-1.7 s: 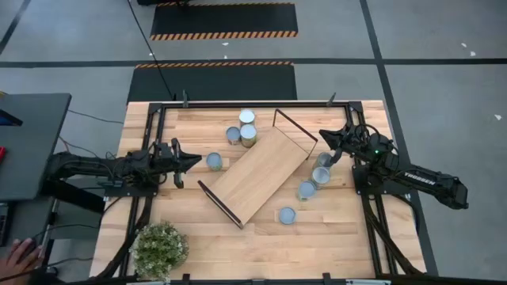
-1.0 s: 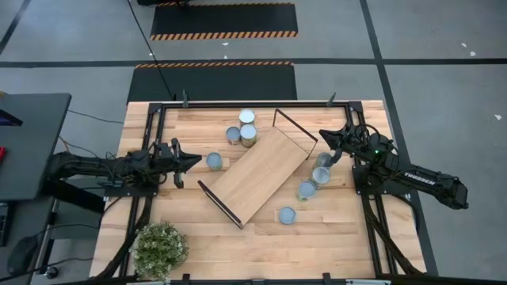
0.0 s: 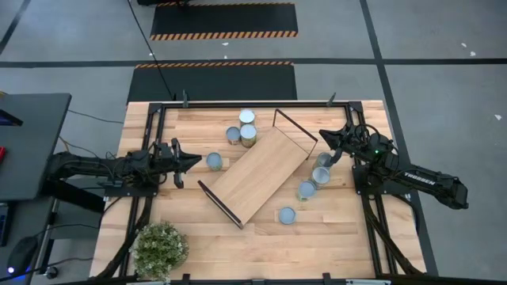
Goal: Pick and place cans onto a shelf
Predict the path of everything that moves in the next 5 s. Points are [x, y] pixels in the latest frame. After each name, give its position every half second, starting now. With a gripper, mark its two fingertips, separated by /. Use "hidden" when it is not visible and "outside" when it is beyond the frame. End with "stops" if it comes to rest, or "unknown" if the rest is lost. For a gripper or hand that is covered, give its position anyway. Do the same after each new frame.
robot's left gripper: [202, 156]/[202, 158] [201, 156]/[202, 157] [195, 148]/[195, 150] [204, 147]/[204, 148] [219, 148]/[220, 151] [229, 136]/[232, 143] [240, 128]/[245, 138] [245, 123]/[251, 133] [245, 118]/[251, 128] [247, 117]/[254, 126] [243, 121]/[246, 137]
robot's right gripper: [319, 131]/[319, 130] [319, 131]/[319, 130] [319, 131]/[319, 130] [319, 131]/[319, 130] [319, 131]/[320, 130] [321, 128]/[321, 127] [328, 123]/[328, 122] [335, 123]/[335, 121] [336, 117]/[336, 116] [331, 113]/[334, 110] [321, 119]/[329, 108]

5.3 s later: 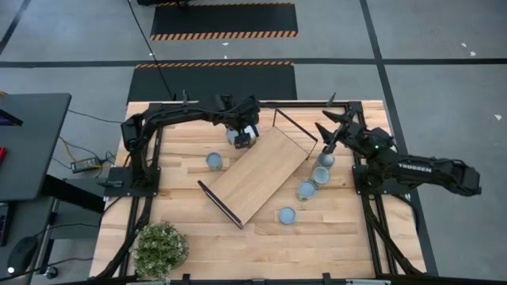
robot's left gripper: [244, 122]/[248, 137] [237, 127]/[239, 142] [244, 126]/[246, 141] [252, 125]/[254, 140] [252, 122]/[254, 140] [256, 122]/[257, 140] [256, 124]/[257, 142] [254, 122]/[256, 137] [256, 112]/[265, 125] [266, 127]/[276, 138] [270, 131]/[278, 146]

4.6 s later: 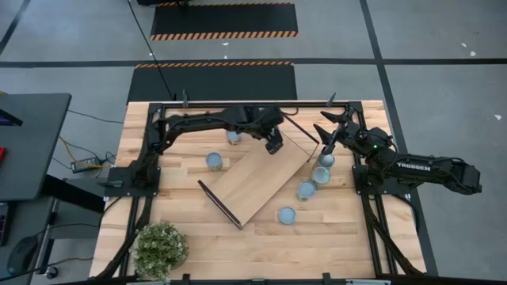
robot's left gripper: [266, 128]/[276, 141] [272, 132]/[279, 147] [274, 130]/[280, 147] [275, 129]/[280, 146] [275, 129]/[281, 146] [276, 130]/[284, 146] [275, 131]/[282, 148] [276, 132]/[282, 151] [277, 131]/[284, 149] [277, 128]/[283, 147] [265, 134]/[267, 154]

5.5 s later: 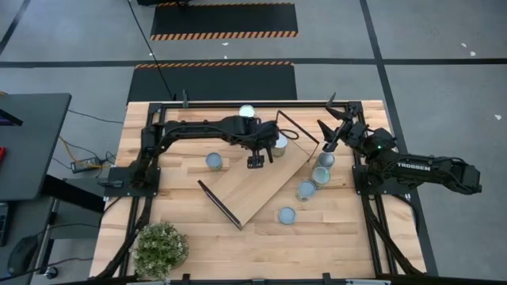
tall can with yellow label: [279, 145] [278, 145] [278, 145] [278, 145] [277, 144] [275, 142] [275, 141] [274, 140] [273, 139] stops
robot's left gripper: [260, 137]/[261, 156] [257, 136]/[259, 153] [258, 133]/[260, 151] [256, 119]/[263, 136] [261, 119]/[268, 135] [260, 124]/[266, 140] [257, 124]/[263, 140] [258, 124]/[264, 140] [257, 124]/[263, 141] [258, 125]/[264, 141] [258, 120]/[265, 136]
robot's right gripper: [318, 119]/[326, 107] [302, 126]/[306, 112] [285, 138]/[288, 124] [283, 147]/[286, 133] [287, 146]/[289, 133] [284, 139]/[286, 127] [286, 139]/[287, 127] [283, 137]/[284, 125] [286, 136]/[287, 125] [281, 142]/[282, 129] [281, 137]/[282, 124]

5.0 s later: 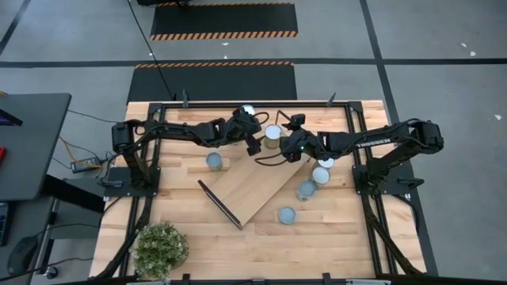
robot's left gripper: [258, 120]/[265, 136] [255, 123]/[261, 139] [252, 122]/[257, 139] [234, 128]/[240, 143] stops
robot's right gripper: [281, 137]/[282, 124] [283, 145]/[284, 133] [289, 168]/[291, 153] [306, 180]/[306, 164] [317, 189]/[309, 169] [324, 187]/[315, 169] [326, 185]/[318, 171] [314, 177]/[307, 161] [302, 166]/[296, 150] [297, 161]/[289, 146] [300, 159]/[291, 141]

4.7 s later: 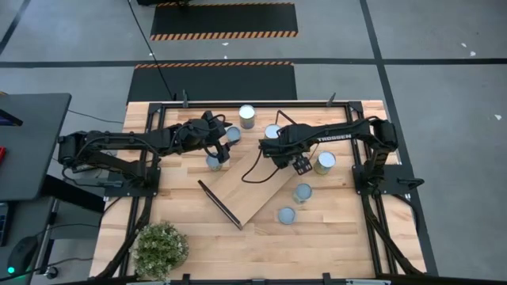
robot's left gripper: [232, 125]/[239, 140] [232, 125]/[239, 140] [233, 125]/[240, 140] [243, 130]/[249, 144] [245, 129]/[251, 142] [245, 132]/[251, 145] [246, 132]/[251, 145] [246, 132]/[251, 145] [245, 132]/[250, 146] [245, 135]/[250, 148] [238, 135]/[242, 149]
robot's right gripper: [298, 161]/[289, 145] [301, 158]/[293, 140] [301, 156]/[294, 138] [305, 163]/[302, 142] [319, 173]/[320, 152] [325, 172]/[327, 152] [323, 169]/[324, 149] [324, 169]/[325, 151] [320, 177]/[322, 160] [307, 178]/[308, 159] [276, 172]/[273, 153]

